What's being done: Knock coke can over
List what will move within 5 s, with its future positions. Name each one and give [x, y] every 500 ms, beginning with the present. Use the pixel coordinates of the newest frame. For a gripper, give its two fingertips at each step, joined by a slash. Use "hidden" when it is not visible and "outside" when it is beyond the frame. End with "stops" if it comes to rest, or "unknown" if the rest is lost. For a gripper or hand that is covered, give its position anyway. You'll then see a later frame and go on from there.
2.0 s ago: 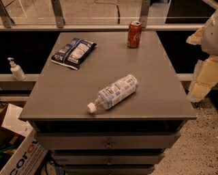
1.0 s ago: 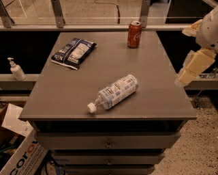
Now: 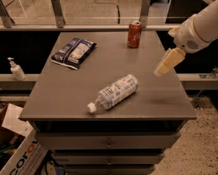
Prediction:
red coke can: [135, 35] [135, 35] [135, 35] [135, 35] [135, 35] [135, 35] [135, 35] [135, 35] [135, 33] [135, 31] [138, 29]
robot gripper: [157, 74]/[169, 33] [146, 68]/[161, 35] [138, 63]/[155, 37] [134, 57]/[153, 37] [132, 50]/[153, 34] [131, 50]/[152, 34] [130, 50]/[151, 34] [126, 45]/[147, 32] [125, 41]/[145, 28] [127, 35]/[144, 24] [131, 31]/[141, 24]

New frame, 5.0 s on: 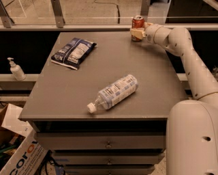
red coke can: [138, 29] [138, 29] [138, 28] [137, 28] [138, 27] [137, 31] [135, 36] [136, 40] [138, 45] [140, 48] [140, 51]
robot gripper: [131, 31]/[141, 24] [131, 31]/[141, 25] [131, 31]/[141, 25] [131, 32]/[140, 24] [133, 33]/[139, 22] [134, 39]/[136, 25] [135, 46]/[134, 29] [138, 50]/[133, 34] [142, 54]/[134, 38] [145, 56]/[134, 42] [147, 58]/[133, 46]

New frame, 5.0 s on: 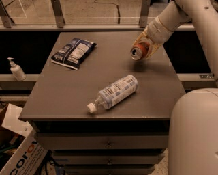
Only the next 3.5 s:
red coke can: [140, 51] [139, 53] [138, 53] [136, 57] [135, 59] stops
robot gripper: [147, 58]/[133, 46] [145, 60]/[131, 48] [144, 60]/[130, 49] [148, 64]/[126, 44] [150, 65]/[128, 38] [151, 66]/[133, 32] [152, 67]/[138, 27] [152, 58]/[146, 19]

